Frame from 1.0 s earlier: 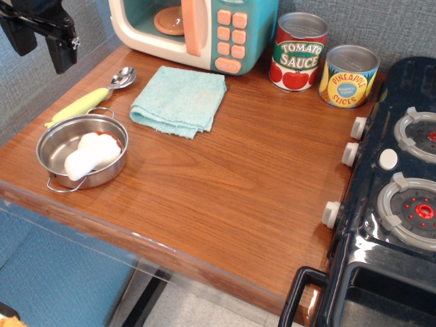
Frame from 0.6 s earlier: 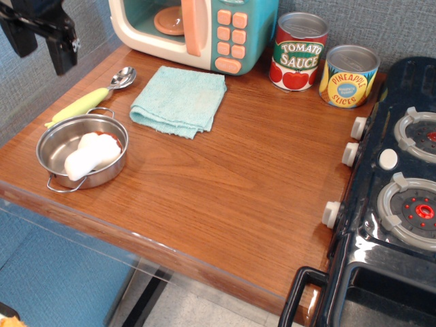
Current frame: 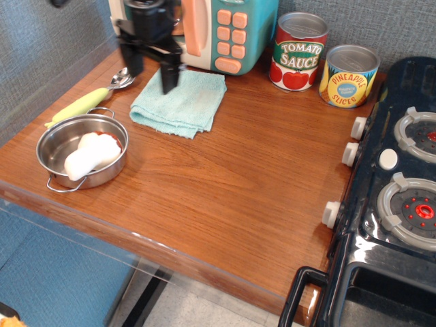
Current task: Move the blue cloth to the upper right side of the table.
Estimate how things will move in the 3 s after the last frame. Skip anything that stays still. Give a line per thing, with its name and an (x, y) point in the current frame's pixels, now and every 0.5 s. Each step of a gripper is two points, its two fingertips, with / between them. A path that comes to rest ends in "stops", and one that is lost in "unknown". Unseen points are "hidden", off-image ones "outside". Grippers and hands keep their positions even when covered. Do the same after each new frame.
light blue folded cloth: (179, 102) (182, 102) (190, 104) (245, 116) (279, 126) (283, 127) (283, 127)
black robot gripper: (135, 75)/(168, 92) (167, 91)/(199, 105) (176, 91)/(207, 108) (231, 103)/(264, 121) (264, 114)/(298, 132) (271, 98)/(307, 118) (283, 39)/(324, 59)

